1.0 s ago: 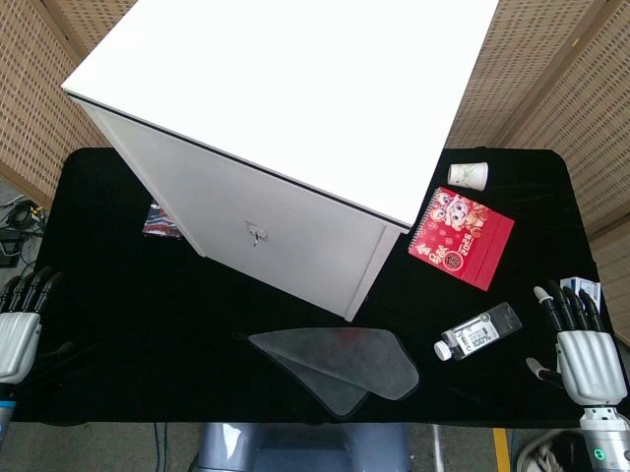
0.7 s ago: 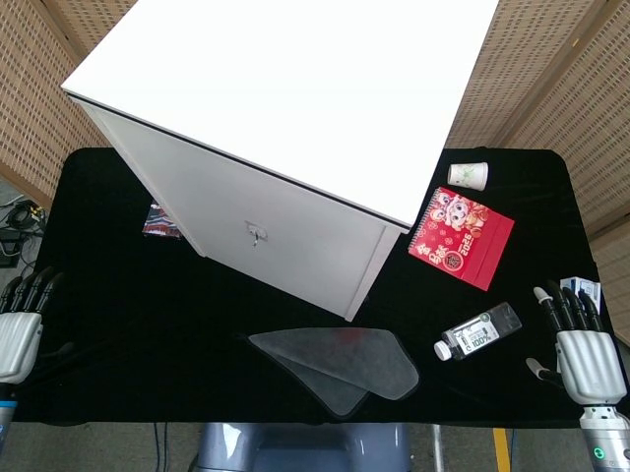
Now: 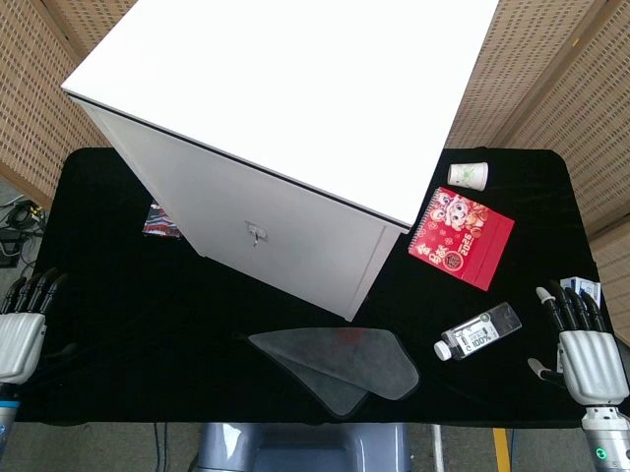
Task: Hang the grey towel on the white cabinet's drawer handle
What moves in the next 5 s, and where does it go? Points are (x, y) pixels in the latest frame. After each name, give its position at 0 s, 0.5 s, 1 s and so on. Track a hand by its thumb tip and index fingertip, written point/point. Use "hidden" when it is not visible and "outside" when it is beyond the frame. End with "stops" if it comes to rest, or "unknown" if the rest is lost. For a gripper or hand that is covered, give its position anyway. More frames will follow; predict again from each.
grey towel: (344, 364) (344, 364) (344, 364) (344, 364) (344, 364) (344, 364) (344, 364) (332, 354) (291, 338) (258, 324) (260, 317)
left hand: (76, 347)/(66, 275) (96, 340)/(93, 277) (169, 346)/(183, 304) (218, 350)/(235, 313) (252, 349)/(268, 323) (263, 345)/(278, 324) (267, 341)/(276, 329) (261, 329)/(271, 319) (235, 311)/(246, 304) (223, 297)/(232, 292) (243, 298)/(251, 296)
right hand: (531, 361)/(539, 289) (534, 359)/(543, 287) (534, 358)/(544, 287) (537, 357)/(549, 286) stops

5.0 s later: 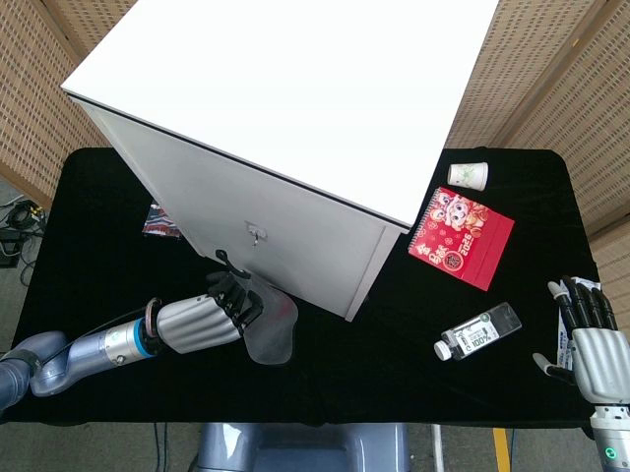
grey towel: (260, 317) (259, 318) (259, 316) (261, 312) (274, 311) stops
left hand: (243, 298)/(251, 296) (246, 291)/(255, 289) (249, 285)/(257, 283) (261, 284)/(269, 283) (283, 280)/(292, 282) (291, 279)/(300, 281) (290, 278)/(298, 279) (286, 279)/(288, 274) (292, 285)/(273, 269) (231, 298)/(220, 272) (134, 320)/(156, 278)

